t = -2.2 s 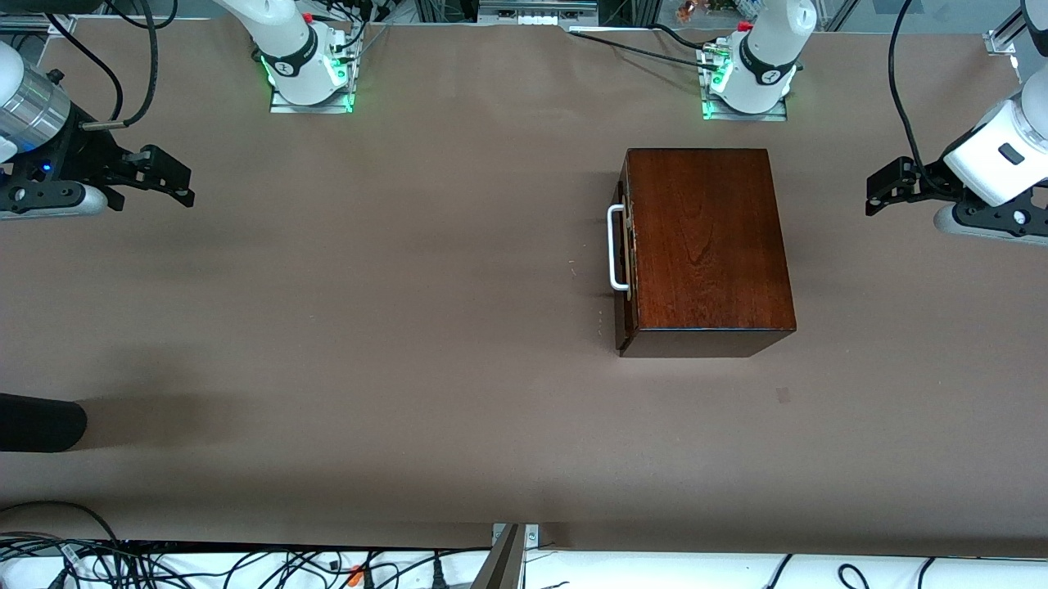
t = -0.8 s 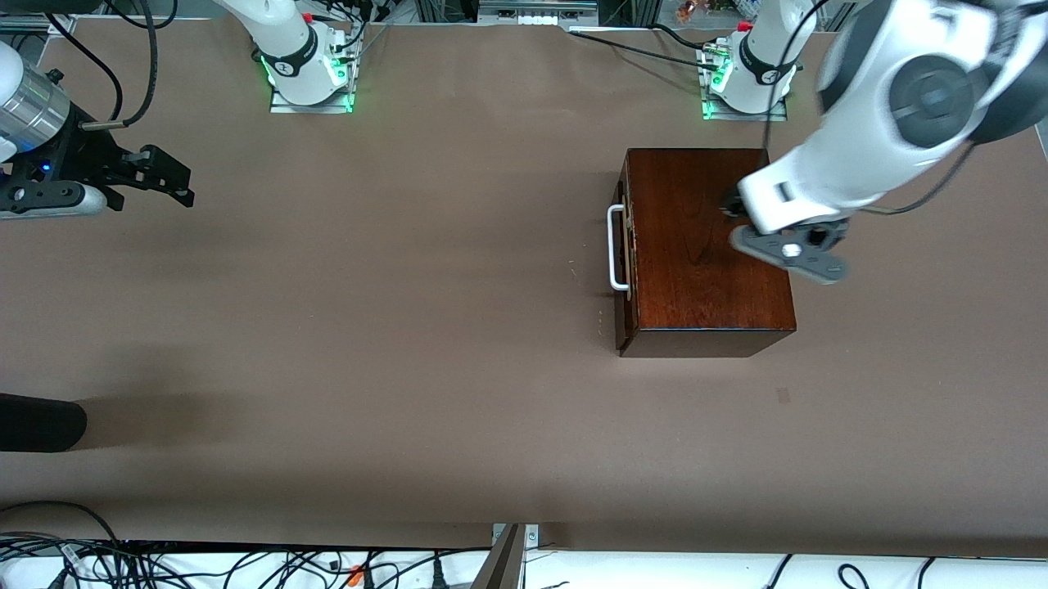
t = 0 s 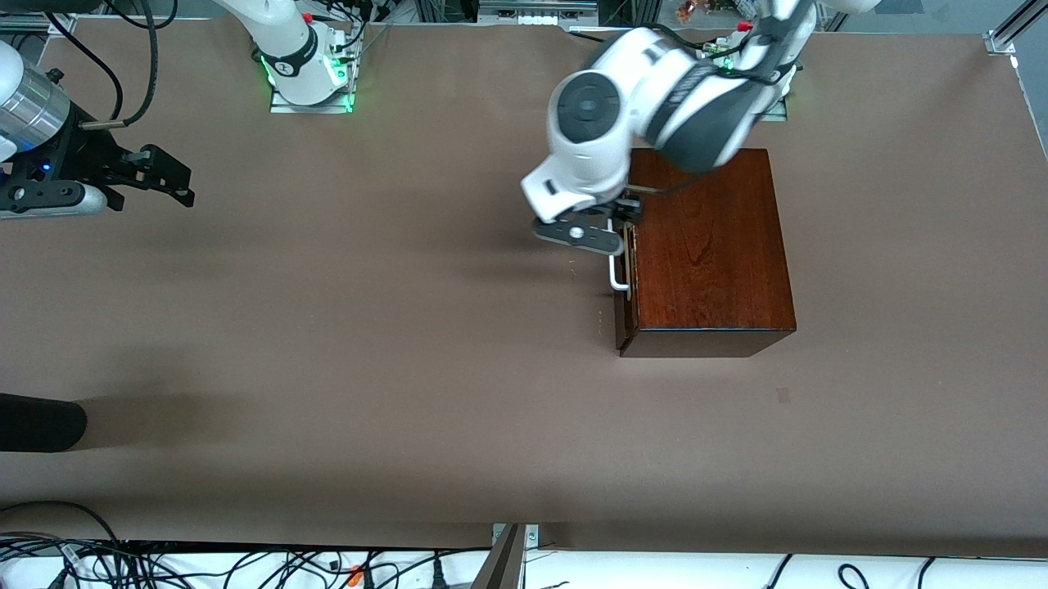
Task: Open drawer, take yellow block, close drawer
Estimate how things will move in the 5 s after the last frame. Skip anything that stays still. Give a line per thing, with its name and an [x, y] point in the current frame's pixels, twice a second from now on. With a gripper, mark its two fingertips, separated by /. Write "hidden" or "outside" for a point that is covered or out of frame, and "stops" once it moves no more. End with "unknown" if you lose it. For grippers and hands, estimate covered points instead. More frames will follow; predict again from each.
wooden drawer with white handle: [693, 250] [693, 250] [693, 250] [693, 250] [690, 250] [683, 250] [677, 250] [657, 250] [645, 250] [636, 250] [633, 250]
yellow block: hidden hidden hidden hidden hidden hidden [627, 242] [609, 241] [597, 240] [589, 240] [585, 240]
robot's left gripper: [566, 210]/[617, 221] [547, 233]/[593, 237] [562, 255]/[606, 258] [574, 263]/[618, 265] [571, 260]/[615, 260] [562, 258]/[607, 256] [544, 259]/[589, 257] [518, 257]/[564, 256] [507, 256]/[553, 257] [494, 254]/[541, 255] [499, 246]/[546, 251]

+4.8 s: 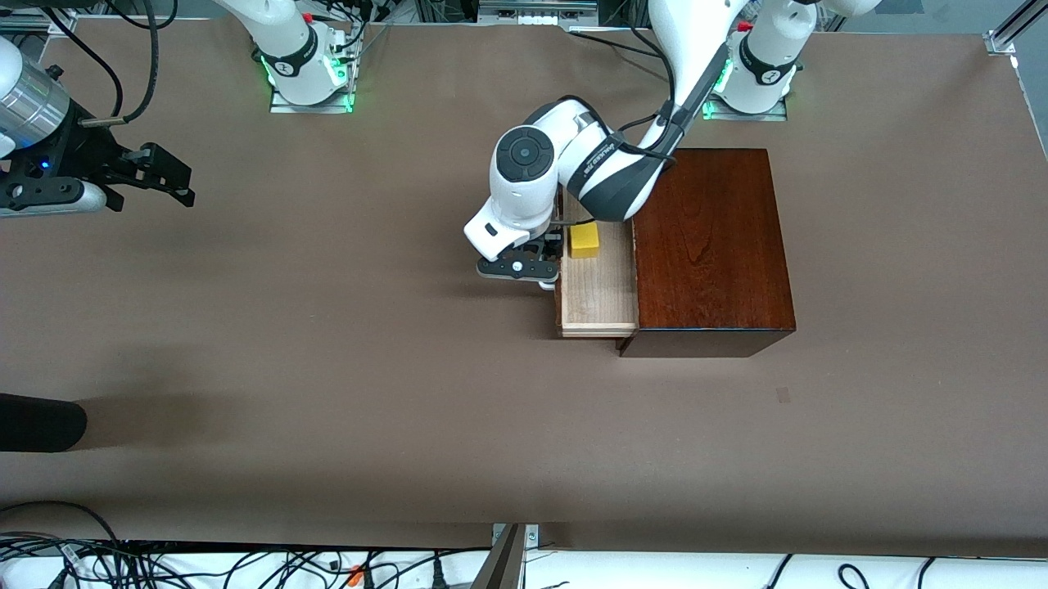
robot's left gripper: [495, 252]/[541, 256] [519, 231]/[567, 237] [614, 233]/[674, 243] [756, 256]/[823, 265] [802, 245]/[869, 252] [831, 224]/[896, 229] stops
robot's right gripper: [123, 205]/[188, 201] [123, 205]/[188, 201] [129, 205]/[194, 200] [175, 221]/[238, 213] [263, 202]/[325, 181] [429, 178]/[473, 138] [545, 224]/[566, 178] [568, 250]/[573, 206] [579, 244]/[579, 202] [581, 254]/[580, 214] [581, 258]/[580, 221]

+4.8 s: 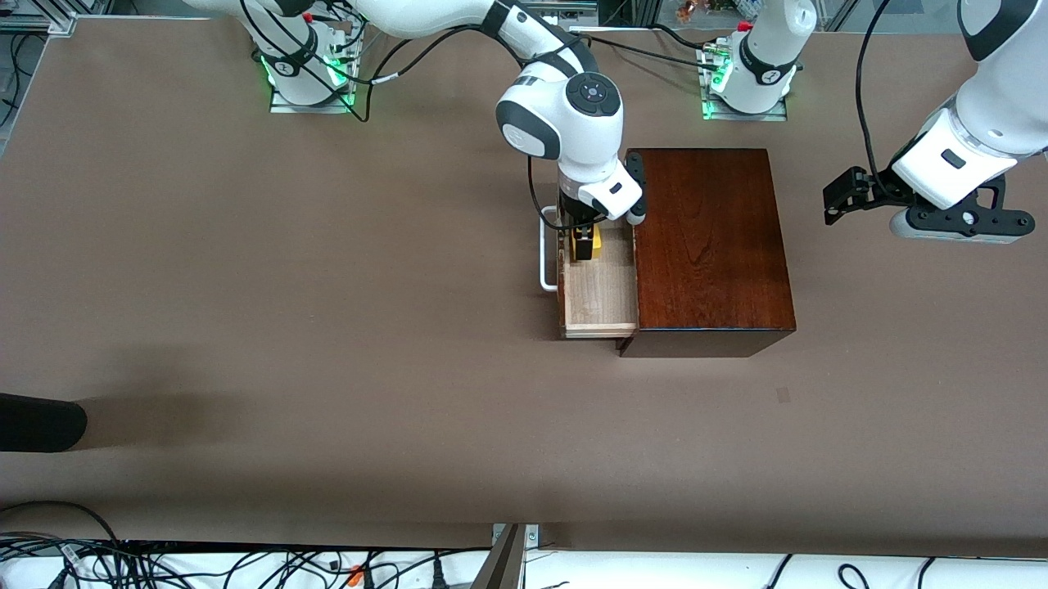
yellow block: [586, 240] [586, 240] [584, 230] [536, 235] [401, 242] [288, 251] [213, 263] [236, 278] [254, 291] [265, 303] [272, 311]
robot's right gripper: [582, 257]/[581, 218] [582, 254]/[582, 231] [579, 247]/[581, 223] [537, 243]/[550, 216] [379, 249]/[407, 222] [203, 241]/[238, 222] [198, 265]/[229, 255] [220, 277]/[248, 269] [243, 290]/[269, 290] [251, 300]/[276, 302] [259, 309]/[284, 310]

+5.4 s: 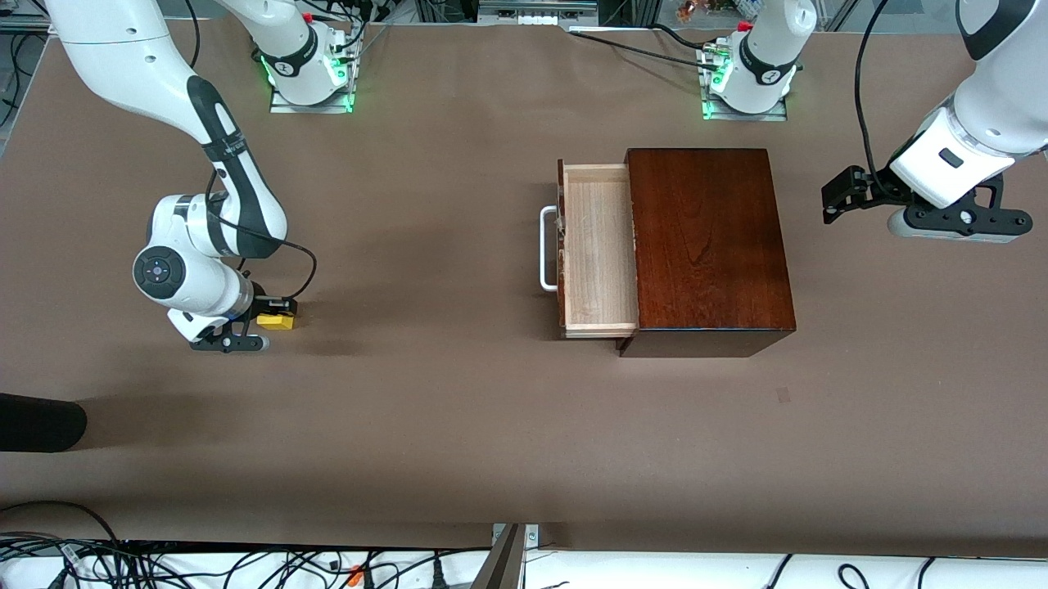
robot's left gripper: [827, 218]/[892, 223] [827, 218]/[892, 223] [827, 218]/[892, 223] [827, 218]/[892, 223] [827, 216]/[892, 221] [827, 214]/[892, 218] [720, 212]/[779, 229] [692, 217]/[749, 239] [552, 188]/[586, 226] [509, 232]/[514, 273] [511, 258]/[511, 264]
robot's right gripper: [259, 311]/[288, 312] [217, 310]/[265, 312] [141, 251]/[202, 252] [104, 216]/[171, 213] [113, 220]/[179, 217] stops

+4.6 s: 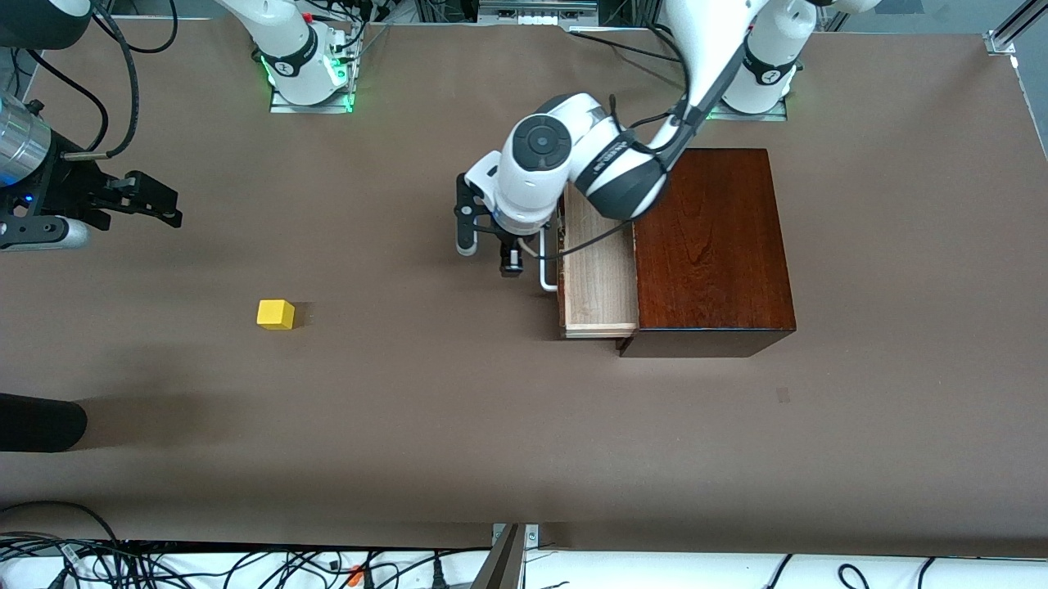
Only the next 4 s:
wooden drawer with white handle: [634, 250] [634, 250] [649, 250] [683, 250] [693, 250] stops
robot's left gripper: [504, 235]/[506, 269] [518, 262]/[518, 265] [546, 262]/[546, 265] [588, 268]/[588, 272] [599, 270]/[597, 285] [612, 211]/[633, 262] [774, 242]/[837, 277] [857, 231]/[928, 238] [851, 219]/[918, 223]

